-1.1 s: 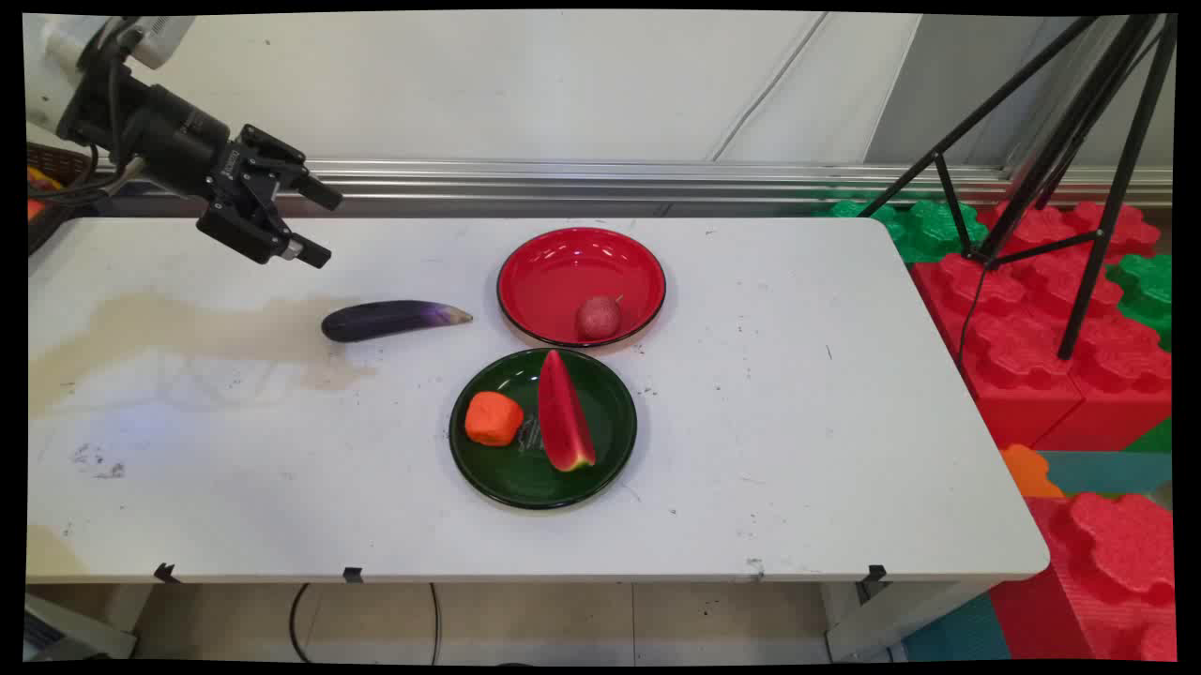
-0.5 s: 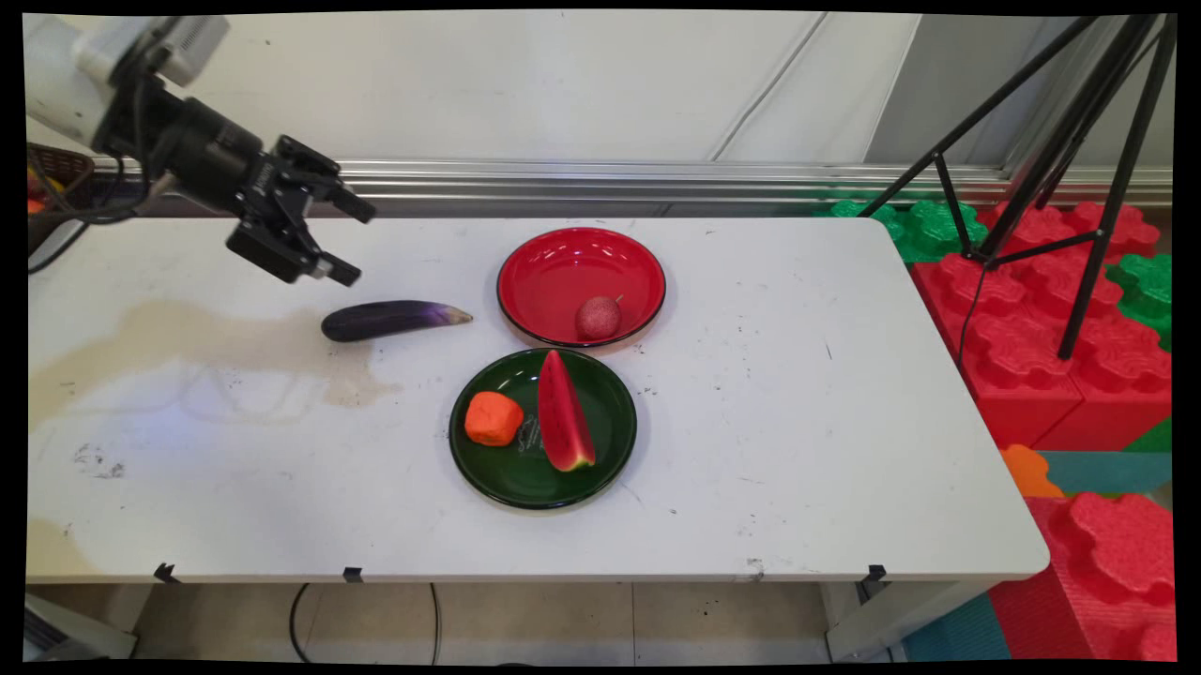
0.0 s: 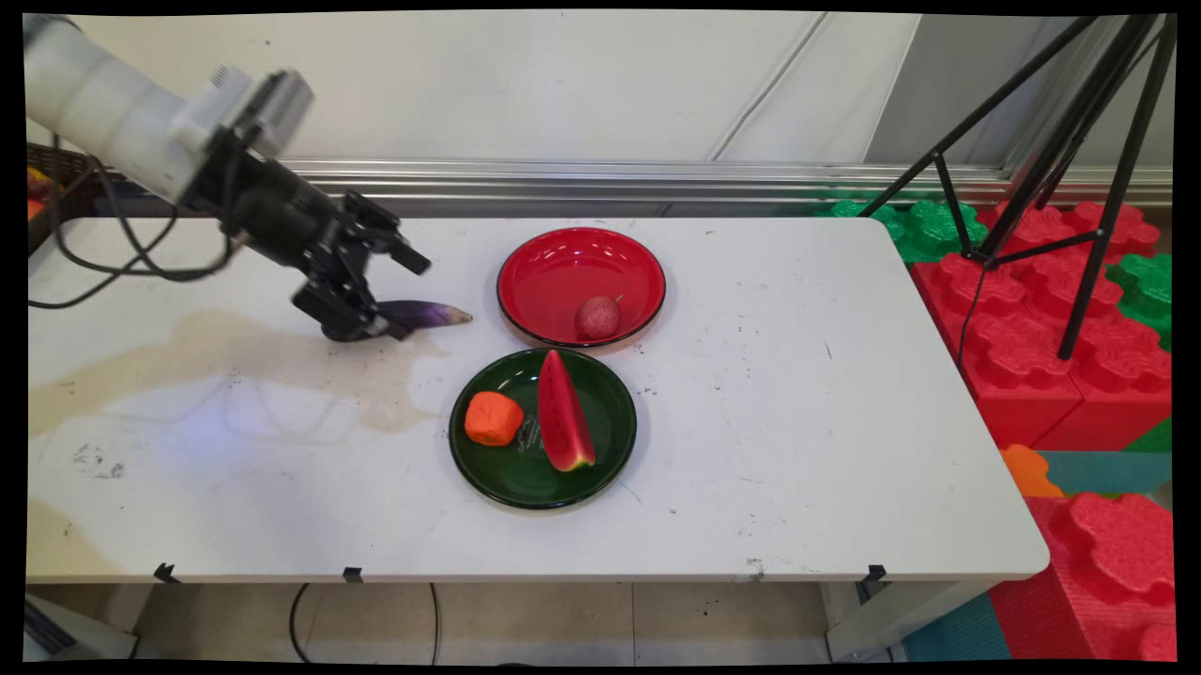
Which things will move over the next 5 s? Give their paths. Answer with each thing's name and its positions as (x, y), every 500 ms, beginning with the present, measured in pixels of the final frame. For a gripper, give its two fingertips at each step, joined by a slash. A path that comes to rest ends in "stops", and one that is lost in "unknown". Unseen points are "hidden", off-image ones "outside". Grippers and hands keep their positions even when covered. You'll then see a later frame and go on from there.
orange carrot piece: (493, 418) (493, 418) (493, 418) (493, 418) (495, 418) (497, 417) (489, 402) (475, 382) (451, 360) (421, 337) (407, 339)
black robot gripper: (407, 336)/(428, 268) (445, 376)/(462, 310) (466, 415)/(483, 351) (480, 437)/(494, 377) (489, 445)/(502, 388) (499, 442)/(509, 393) (495, 427)/(502, 381) (483, 406)/(488, 362) (459, 383)/(465, 341) (430, 359)/(436, 318) (418, 359)/(423, 321)

